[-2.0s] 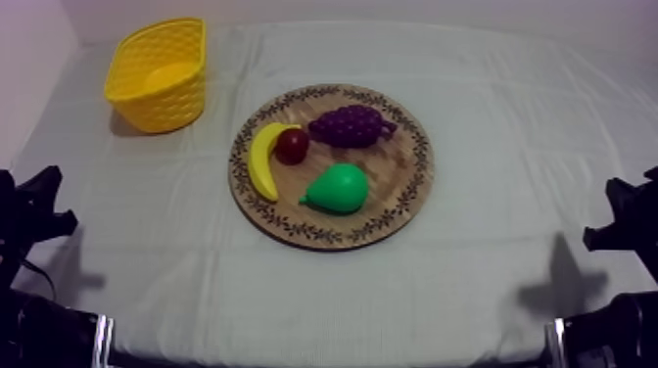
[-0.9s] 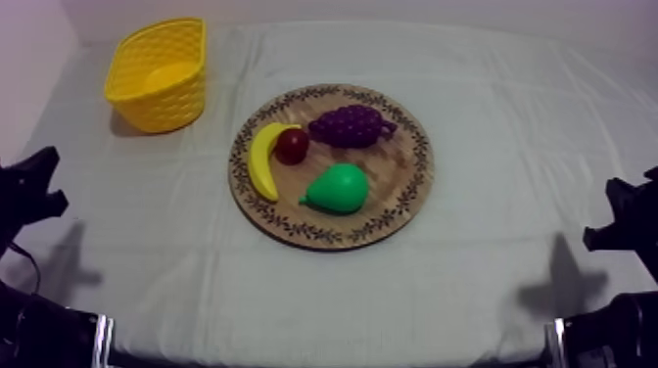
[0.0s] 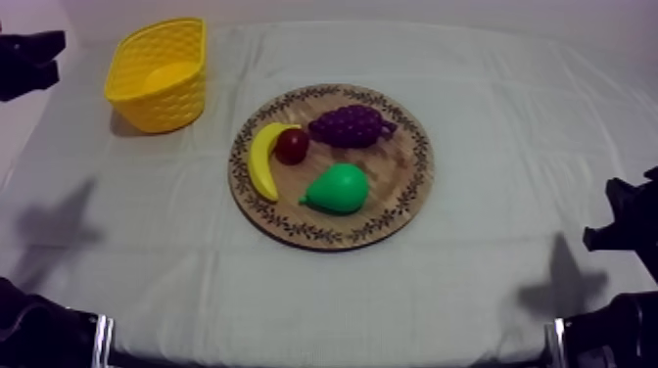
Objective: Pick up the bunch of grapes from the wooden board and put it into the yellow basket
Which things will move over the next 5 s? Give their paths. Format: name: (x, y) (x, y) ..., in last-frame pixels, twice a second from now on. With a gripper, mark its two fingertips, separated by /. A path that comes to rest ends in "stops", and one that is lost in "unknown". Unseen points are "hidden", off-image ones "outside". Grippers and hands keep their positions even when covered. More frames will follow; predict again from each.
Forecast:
robot's left gripper: (62, 45)/(62, 45) outside outside outside outside outside (313, 21)/(313, 21) (295, 19)/(305, 37) (270, 16)/(300, 72) (288, 34)/(315, 93) (313, 65)/(337, 122)

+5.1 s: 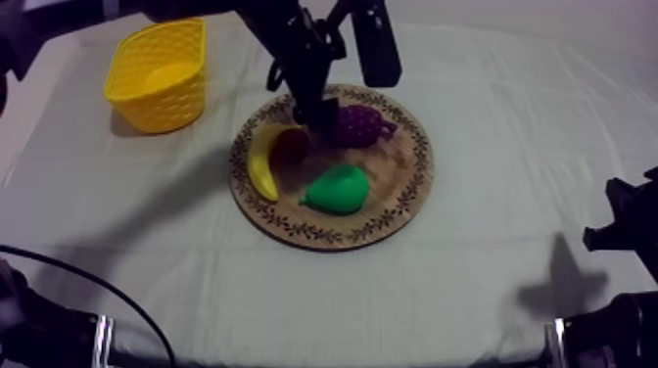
purple bunch of grapes: (351, 126) (351, 126) (351, 126) (351, 126) (351, 126) (350, 126) (350, 123) (351, 113) (348, 91) (313, 66) (256, 42)
robot's left gripper: (315, 70)/(338, 126) (330, 83)/(352, 137) (330, 93)/(351, 143) (332, 100)/(354, 148) (334, 101)/(356, 148) (335, 105)/(358, 150) (337, 110)/(353, 143) (334, 106)/(350, 137) (330, 87)/(352, 119) (320, 69)/(353, 99) (260, 52)/(303, 73)

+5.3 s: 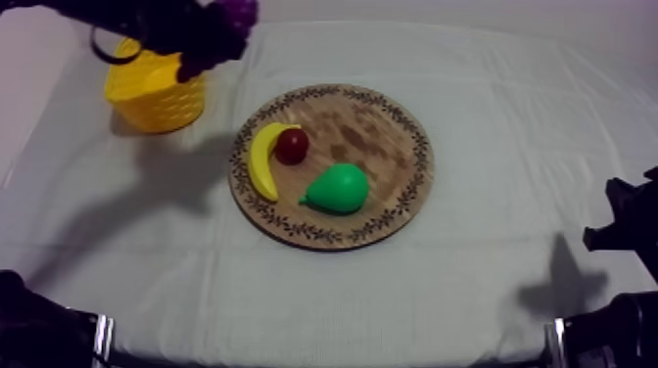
purple bunch of grapes: (222, 28) (115, 35) (96, 35) (116, 28) (132, 21) (142, 29) (149, 45) (154, 72) (158, 94) stops
robot's left gripper: (197, 45)/(239, 58) (98, 55)/(138, 54) (78, 56)/(117, 50) (102, 43)/(140, 37) (122, 35)/(157, 29) (134, 44)/(168, 40) (134, 46)/(170, 42) (124, 45)/(177, 39) (122, 40)/(160, 37) (103, 61)/(116, 60) (76, 124)/(77, 124)

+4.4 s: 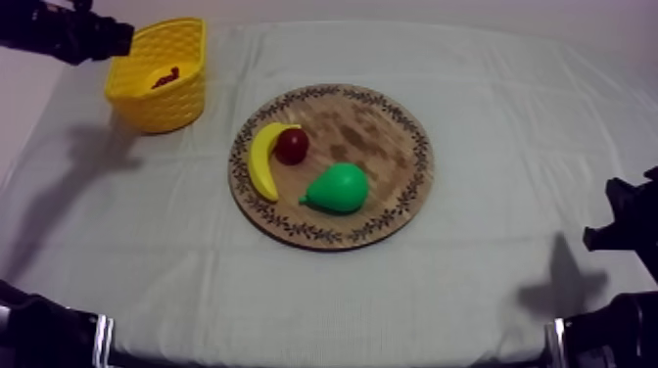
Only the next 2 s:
robot's left gripper: (109, 54)/(130, 52) (80, 111)/(81, 111) (70, 166)/(70, 166) (64, 183)/(64, 183) (59, 182)/(59, 182)

